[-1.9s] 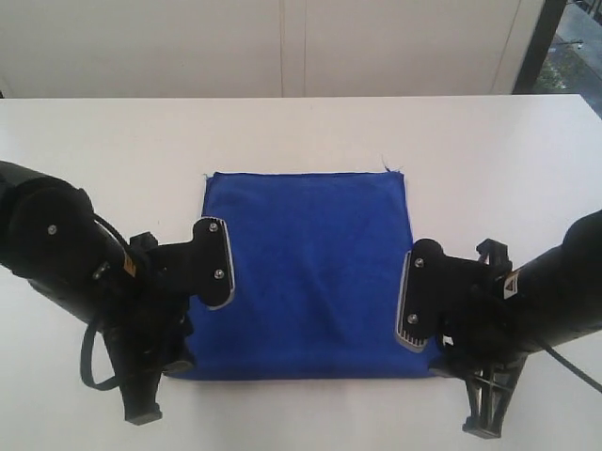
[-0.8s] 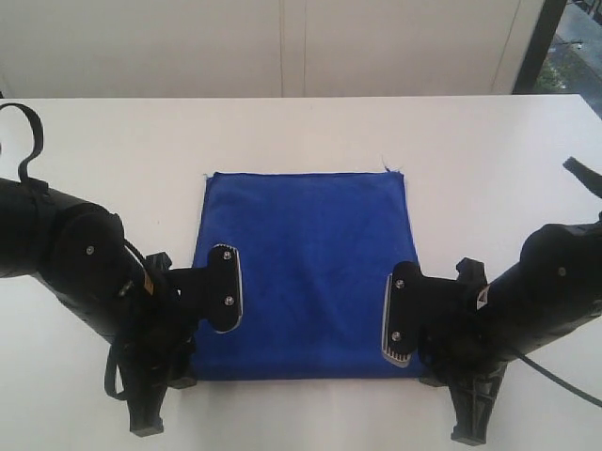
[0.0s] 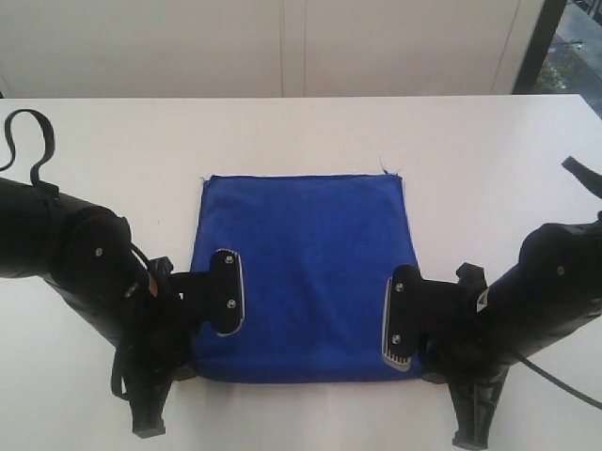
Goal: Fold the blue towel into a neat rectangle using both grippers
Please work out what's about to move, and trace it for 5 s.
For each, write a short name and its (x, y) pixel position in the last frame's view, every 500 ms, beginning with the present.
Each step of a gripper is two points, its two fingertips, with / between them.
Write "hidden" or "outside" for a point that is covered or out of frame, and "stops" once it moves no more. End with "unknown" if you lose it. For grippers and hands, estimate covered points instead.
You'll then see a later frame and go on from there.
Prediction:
blue towel: (303, 279) (290, 303) (280, 320) (285, 288) (286, 272) (284, 262) (281, 249) stops
left gripper: (194, 374)/(193, 367) (176, 406)/(174, 399) (162, 419)/(160, 410) (175, 304)/(174, 297) (186, 248)/(184, 242) (195, 215)/(192, 209) (187, 214)/(183, 208) (186, 215)/(182, 209) (185, 208)/(180, 204) (183, 201)/(176, 198) (183, 204)/(173, 201)
right gripper: (423, 377)/(422, 369) (425, 386)/(425, 379) (425, 382)/(426, 374) (407, 284)/(407, 278) (388, 231)/(389, 225) (367, 193)/(370, 188) (368, 192)/(371, 186) (365, 188)/(370, 182) (373, 189)/(381, 185) (382, 190)/(392, 188) (375, 194)/(388, 194)

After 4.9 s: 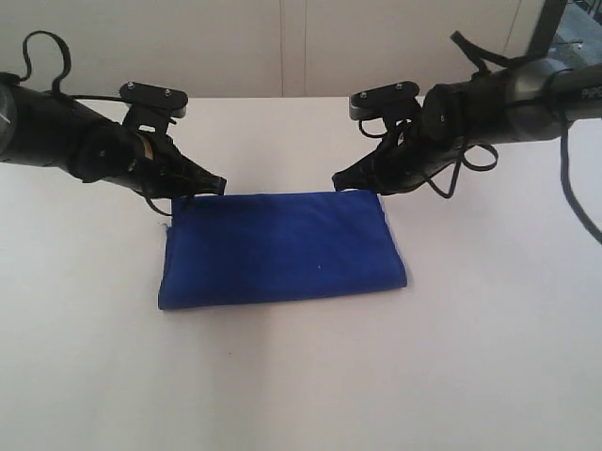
left gripper: (183, 201)/(174, 198) (182, 220)/(167, 217) (156, 187)/(142, 184) (138, 225)/(128, 223) (162, 236)/(154, 233) (168, 236)/(159, 234) (150, 223)/(142, 221) (190, 249)/(182, 247) (189, 234)/(180, 232) (192, 230)/(183, 228) (196, 238)/(186, 237)
right gripper: (376, 193)/(388, 193) (371, 203)/(382, 202) (379, 186)/(389, 185) (405, 237)/(413, 235) (406, 272)/(413, 269) (409, 274)/(416, 272) (422, 236)/(430, 234) (375, 252)/(384, 250) (379, 237)/(388, 235) (376, 220)/(384, 218) (369, 209)/(377, 207)

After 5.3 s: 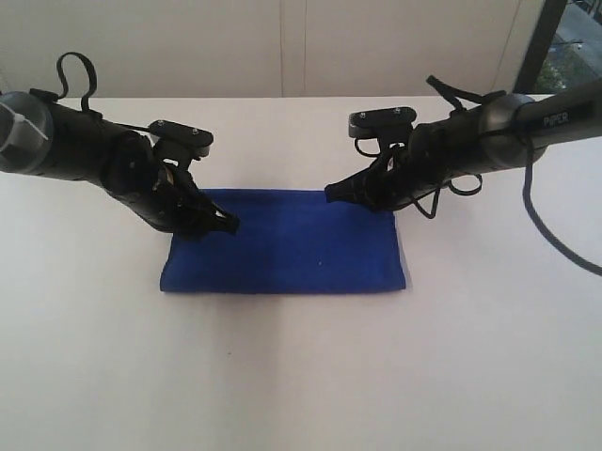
left gripper: (195, 240)/(185, 238) (173, 234)/(164, 232) (150, 229)/(142, 226) (167, 268)/(158, 265) (176, 279)/(168, 277) (177, 281)/(168, 278) outside outside outside outside outside
right gripper: (373, 211)/(382, 210) (385, 220)/(394, 218) (397, 228)/(405, 226) (392, 276)/(401, 273) (395, 277)/(403, 274) (402, 270)/(410, 267) outside outside outside outside outside

